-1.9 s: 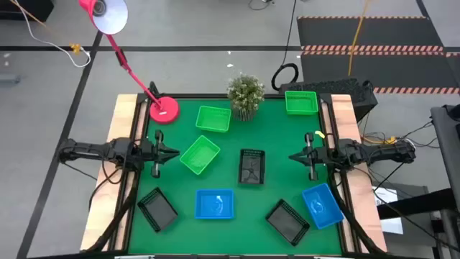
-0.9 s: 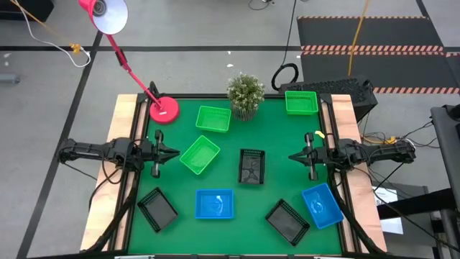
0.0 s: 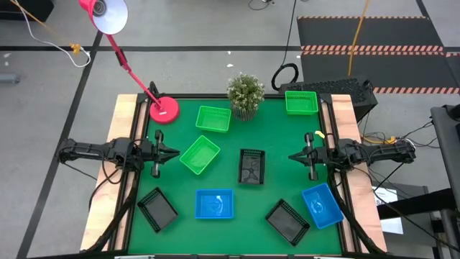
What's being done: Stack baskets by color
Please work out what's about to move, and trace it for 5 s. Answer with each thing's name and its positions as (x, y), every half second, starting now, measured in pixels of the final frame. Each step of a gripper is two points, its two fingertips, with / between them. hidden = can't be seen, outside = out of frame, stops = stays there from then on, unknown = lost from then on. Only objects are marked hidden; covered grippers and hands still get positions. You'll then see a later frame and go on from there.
robot's left gripper: (180, 153)/(180, 155) (180, 153)/(180, 155) (180, 153)/(180, 155) (180, 153)/(180, 154) (179, 152)/(179, 153) (173, 138)/(173, 138) (171, 120)/(171, 120) (178, 105)/(178, 105) (184, 110)/(184, 110) stops
robot's right gripper: (288, 159)/(288, 159) (288, 159)/(288, 159) (288, 159)/(288, 159) (288, 159)/(288, 159) (288, 159)/(288, 159) (288, 159)/(288, 159) (288, 159)/(288, 159) (292, 155)/(292, 155) (299, 138)/(299, 138) (303, 129)/(303, 129) (295, 122)/(295, 122)

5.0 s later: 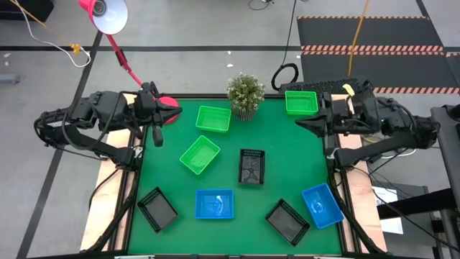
green plastic basket: (200, 155) (200, 155) (200, 155) (200, 155) (200, 155) (204, 153) (209, 151) (214, 150) (218, 148) (221, 146) (224, 145)
robot's left gripper: (184, 109)/(184, 109) (184, 111)/(184, 111) (183, 123)/(183, 123) (182, 134)/(189, 138) (183, 144)/(192, 149) (184, 147)/(190, 151) (190, 152)/(190, 152) (205, 141)/(205, 141) (214, 132)/(214, 132) stops
robot's right gripper: (295, 122)/(295, 122) (283, 125)/(283, 125) (285, 124)/(285, 124) (296, 124)/(296, 124) (302, 123)/(302, 123) (298, 124)/(298, 124) (286, 117)/(286, 117) (254, 119)/(254, 119) (238, 120)/(238, 116) (227, 130)/(228, 121) (227, 130)/(227, 122)

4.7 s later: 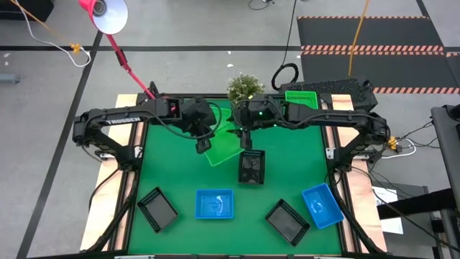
green plastic basket: (223, 145) (225, 145) (226, 144) (241, 134) (256, 125) (272, 109) (291, 87) (301, 86) (301, 93) (296, 97) (285, 100)
robot's left gripper: (214, 136)/(214, 136) (220, 133)/(220, 134) (223, 130)/(224, 132) (222, 114)/(226, 123) (208, 104)/(214, 114) (206, 102)/(212, 111) (206, 102)/(212, 112) (205, 103)/(211, 112) (211, 99)/(216, 110) (235, 96)/(239, 106) (253, 104)/(257, 112)
robot's right gripper: (226, 129)/(227, 120) (226, 130)/(226, 123) (228, 128)/(228, 127) (237, 127)/(237, 127) (256, 118)/(256, 118) (282, 94)/(282, 94) (303, 72)/(303, 72) (310, 76)/(310, 76) (308, 82)/(308, 82) (306, 88)/(306, 88) (288, 91)/(288, 91)

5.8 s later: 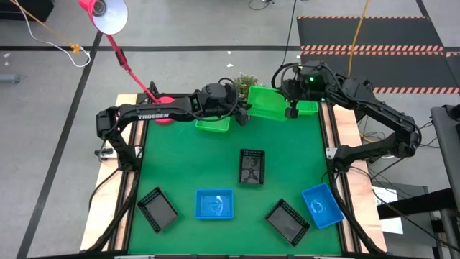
green plastic basket: (268, 104) (264, 105) (260, 106) (263, 106) (265, 105) (268, 106) (292, 100) (305, 87) (304, 90) (306, 94) (304, 95)
robot's left gripper: (250, 104)/(251, 105) (244, 104)/(244, 104) (243, 104)/(244, 104) (246, 104)/(246, 104) (248, 101)/(250, 103) (243, 98)/(249, 104) (218, 100)/(225, 106) (218, 107)/(225, 113) stops
robot's right gripper: (275, 90)/(275, 89) (264, 95)/(270, 86) (250, 93)/(253, 86) (254, 89)/(255, 85) (255, 85)/(255, 84) (255, 87)/(255, 87) (272, 88)/(272, 88) (288, 76)/(288, 76) (290, 78)/(290, 78) (290, 86)/(290, 86) (289, 87)/(289, 87)

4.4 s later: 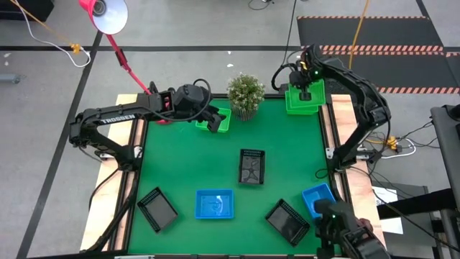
robot's right gripper: (291, 85)/(291, 85) (289, 87)/(289, 87) (289, 87)/(289, 86) (289, 88)/(289, 85) (289, 86)/(289, 81) (290, 85)/(290, 85) (290, 87)/(290, 87) (291, 89)/(291, 89) (292, 87)/(291, 80) (285, 67)/(290, 64) (279, 95)/(286, 96)

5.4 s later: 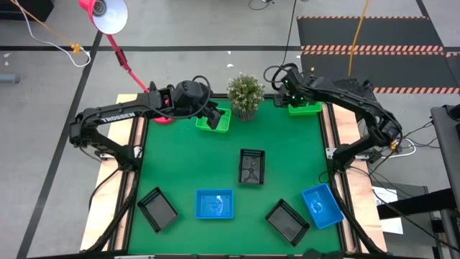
robot's right gripper: (282, 101)/(291, 102) (288, 99)/(292, 100) (290, 100)/(290, 100) (284, 101)/(290, 101) (289, 103)/(290, 103) (292, 101)/(293, 101) (293, 104)/(293, 104) (293, 108)/(294, 108) (289, 105)/(297, 103) (295, 122)/(299, 121) (294, 119)/(294, 119)

